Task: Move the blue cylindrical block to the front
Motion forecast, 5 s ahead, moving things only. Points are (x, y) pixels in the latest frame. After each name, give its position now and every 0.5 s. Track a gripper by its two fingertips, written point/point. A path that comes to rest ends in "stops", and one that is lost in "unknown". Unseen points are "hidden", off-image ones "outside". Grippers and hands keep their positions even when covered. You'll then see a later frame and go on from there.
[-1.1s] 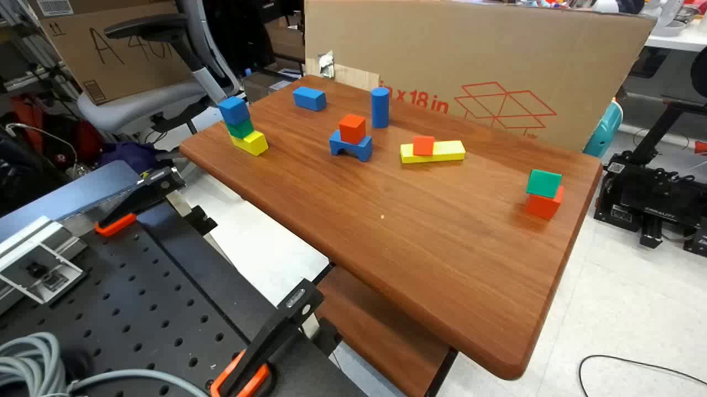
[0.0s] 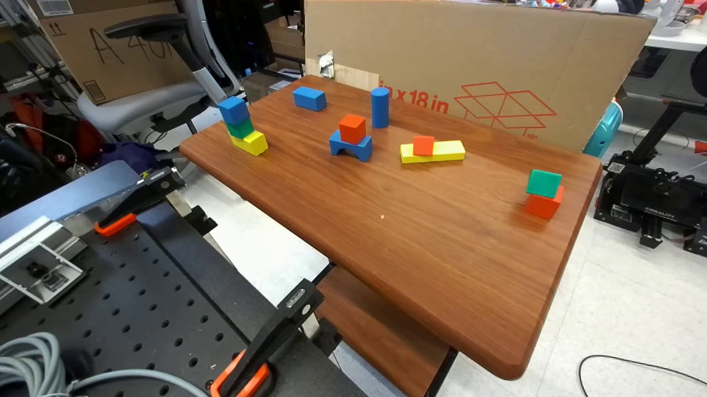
gripper: outside outside outside outside outside (383, 7)/(325, 3) (395, 39)/(344, 32) (403, 66)/(355, 58) (404, 92)/(360, 83) (398, 111)/(359, 102) (385, 108)/(369, 104)

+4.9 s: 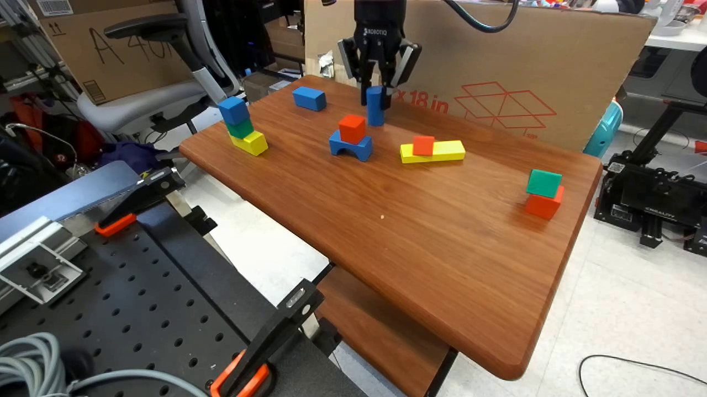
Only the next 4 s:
blue cylindrical block: (376, 106) (383, 97) (376, 71) (351, 93) (349, 127) (377, 154) (399, 178) (410, 189) (412, 191)
gripper: (386, 109)/(367, 105) (395, 103)/(380, 100) (387, 66)/(370, 63) (360, 81)/(341, 77) (360, 137)/(339, 130) (392, 158)/(371, 149) (411, 185)/(392, 175) (423, 197)/(404, 187) (426, 183)/(379, 161)

